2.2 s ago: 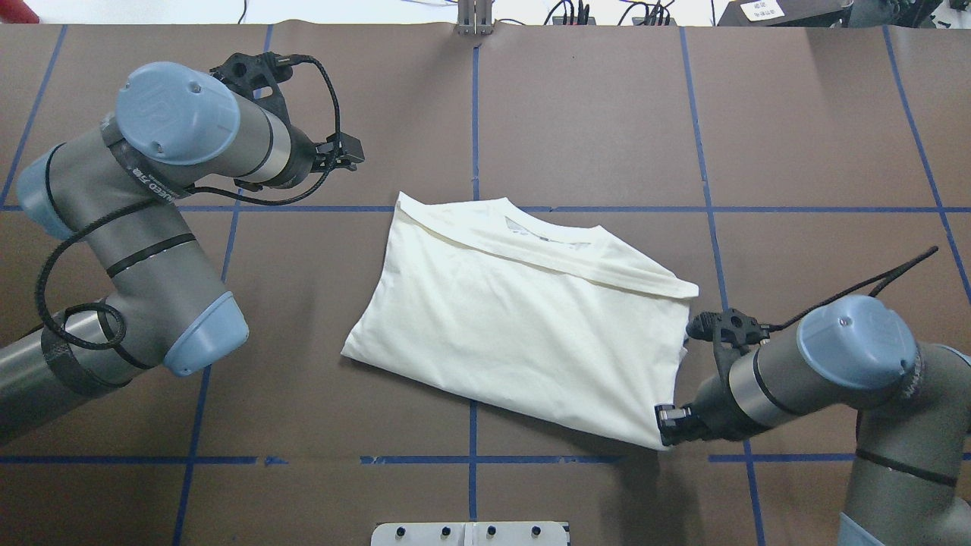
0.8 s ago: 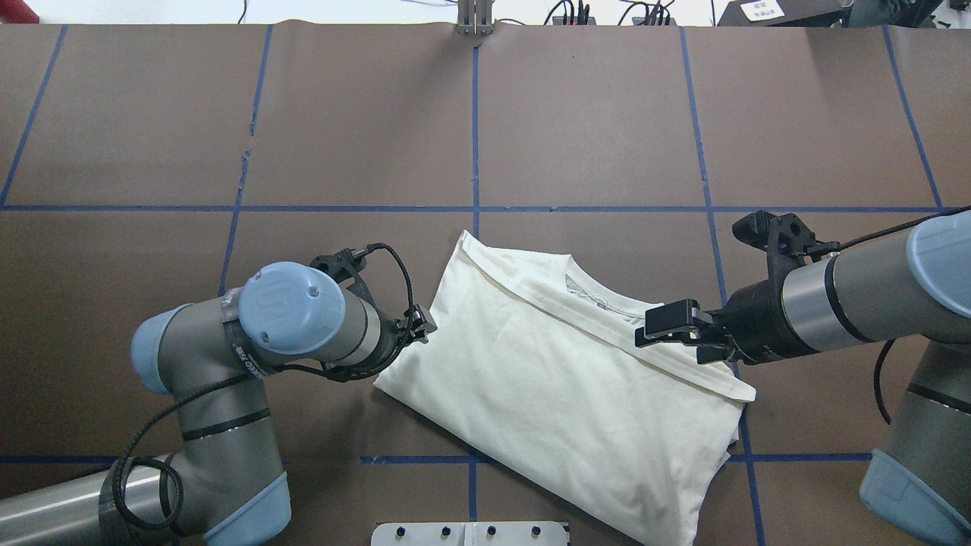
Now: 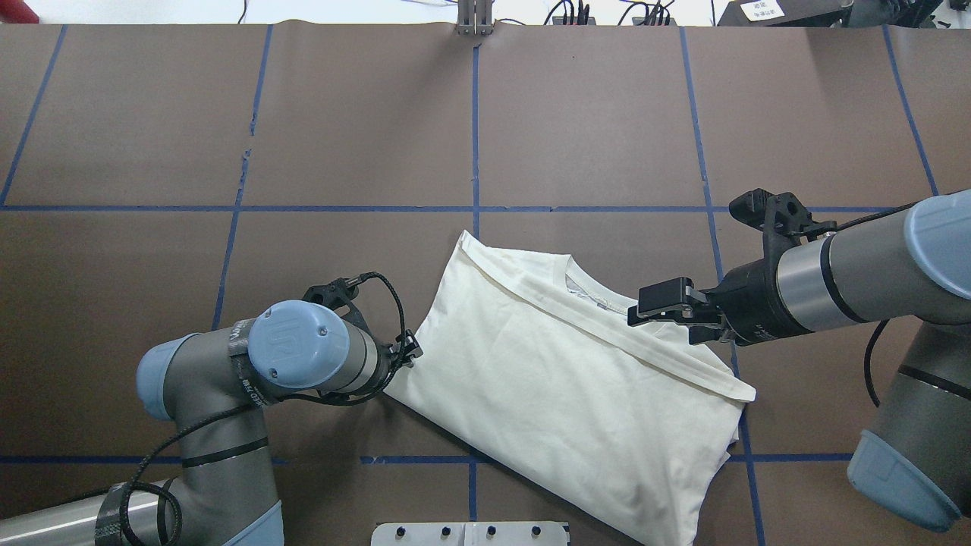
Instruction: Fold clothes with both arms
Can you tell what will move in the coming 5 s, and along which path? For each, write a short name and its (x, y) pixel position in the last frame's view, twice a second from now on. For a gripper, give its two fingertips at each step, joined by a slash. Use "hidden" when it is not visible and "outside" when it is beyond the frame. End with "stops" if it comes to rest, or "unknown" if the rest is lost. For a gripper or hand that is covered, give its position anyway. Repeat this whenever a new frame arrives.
white T-shirt: (570, 381) (570, 381) (570, 381) (570, 381) (570, 381) (570, 381) (570, 381) (570, 381) (570, 381) (558, 368) (530, 338)
robot's left gripper: (369, 384)/(408, 360) (373, 385)/(407, 364) (390, 384)/(399, 379) (390, 382)/(393, 380) (369, 393)/(406, 372) (360, 398)/(412, 369) (361, 402)/(411, 374) (377, 397)/(402, 384) (391, 391)/(391, 391) (383, 366)/(383, 366) (365, 293)/(366, 293)

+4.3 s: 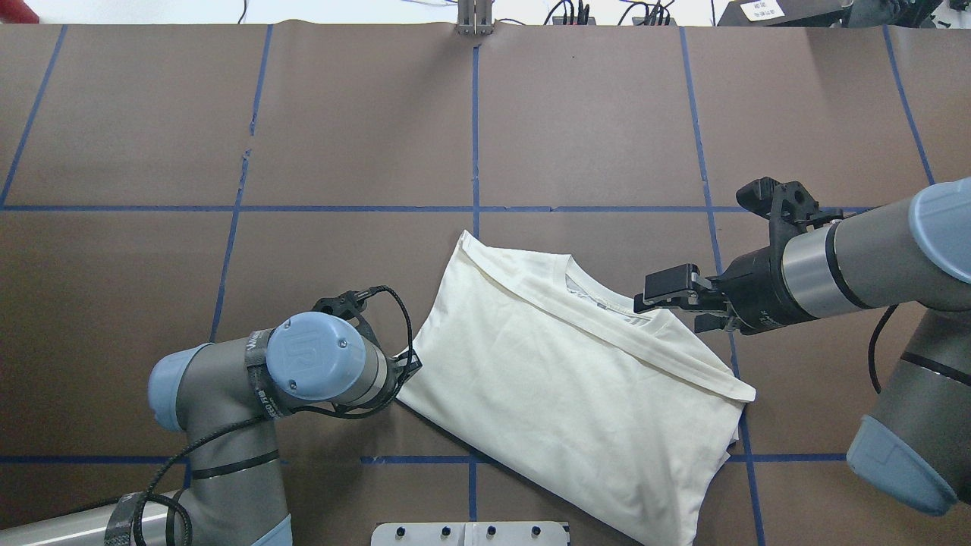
white T-shirt: (570, 381) (542, 351) (514, 322) (487, 292) (481, 284) (477, 277) stops
robot's left gripper: (390, 385)/(390, 385) (370, 329)/(370, 328) (373, 236)/(373, 236) (394, 154)/(395, 154) (398, 137)/(398, 137) (376, 131)/(390, 126) (319, 136)/(369, 122) (272, 162)/(329, 151) (260, 186)/(322, 175) (269, 201)/(331, 191) (273, 205)/(335, 195)
robot's right gripper: (637, 306)/(692, 324) (638, 307)/(694, 326) (643, 304)/(699, 323) (648, 297)/(704, 317) (649, 296)/(704, 316) (650, 294)/(705, 315) (643, 287)/(700, 307) (567, 299)/(628, 310) (524, 346)/(583, 350) (521, 370)/(578, 372) (528, 379)/(585, 381)

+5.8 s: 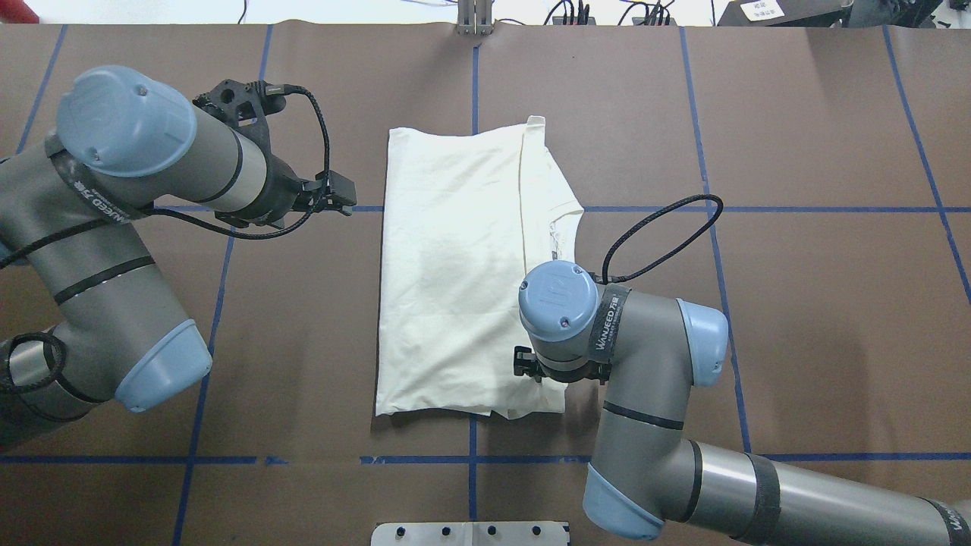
robot's left gripper: (284, 220)/(346, 208) (293, 228)/(354, 217) (299, 238)/(360, 226) (303, 244)/(364, 232) (305, 246)/(366, 234) (331, 291)/(389, 270) (374, 384)/(424, 352) (380, 409)/(422, 380) (386, 414)/(422, 389) (394, 412)/(417, 396) (404, 410)/(406, 409)
robot's right gripper: (542, 376)/(600, 379) (556, 368)/(613, 371) (561, 355)/(619, 358) (594, 339)/(652, 343) (598, 308)/(658, 311) (553, 286)/(614, 286) (543, 290)/(605, 289) stops

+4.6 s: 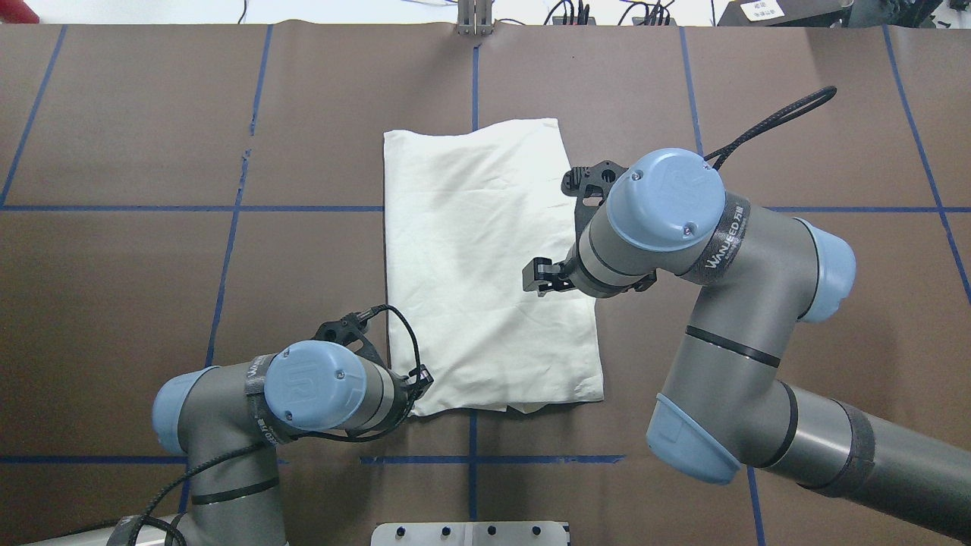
robot's left gripper: (397, 410)/(414, 398) (404, 410)/(406, 409) (407, 408)/(408, 407) (403, 410)/(405, 409) stops
robot's right gripper: (543, 290)/(606, 290) (544, 290)/(607, 290) (531, 310)/(593, 323) (522, 353)/(576, 382) (532, 367)/(582, 397) (538, 369)/(587, 400) (543, 371)/(593, 402) (546, 375)/(589, 401) (553, 382)/(573, 395) (560, 385)/(562, 386) (552, 383)/(554, 384)

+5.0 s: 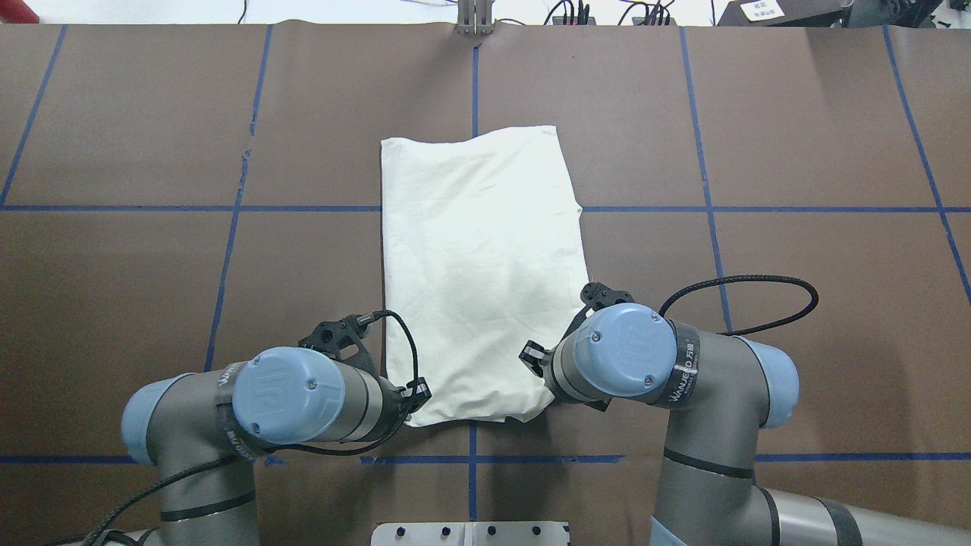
white T-shirt: (482, 276) (475, 286) (467, 296) (468, 282) (469, 256) (464, 243) (464, 237) (464, 237) (464, 237) (465, 238) (464, 248)
robot's left gripper: (401, 415)/(403, 414) (386, 448)/(388, 447) (386, 454)/(388, 453) (372, 347)/(374, 346) (377, 225)/(378, 224) (353, 187)/(365, 181) (330, 175)/(379, 156) (358, 205)/(402, 183) (387, 235)/(426, 216) (404, 267)/(442, 250) (401, 325)/(440, 309)
robot's right gripper: (552, 382)/(554, 384) (549, 420)/(551, 422) (538, 408)/(540, 409) (530, 292)/(532, 293) (513, 215)/(514, 216) (520, 184)/(532, 191) (527, 130)/(573, 157) (555, 95)/(604, 121) (584, 74)/(637, 99) (588, 71)/(641, 96) (593, 67)/(645, 92)

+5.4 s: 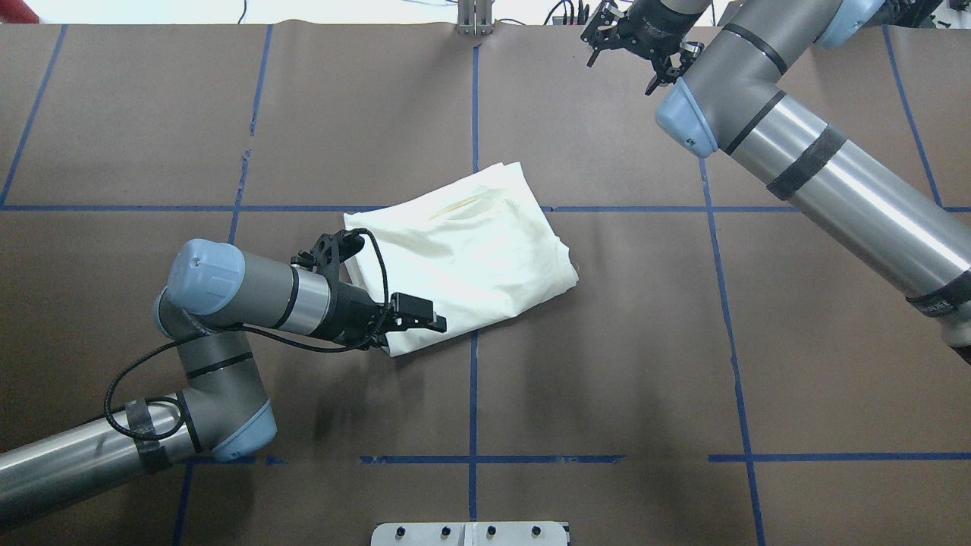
robot's left gripper: (403, 358)/(443, 343) (329, 338)/(365, 319) (178, 199)/(214, 181) outside/(28, 84) outside outside outside outside outside outside outside
robot's right gripper: (595, 63)/(648, 89) (614, 76)/(667, 101) (708, 77)/(765, 93) (850, 104)/(911, 102) outside outside outside outside outside stops

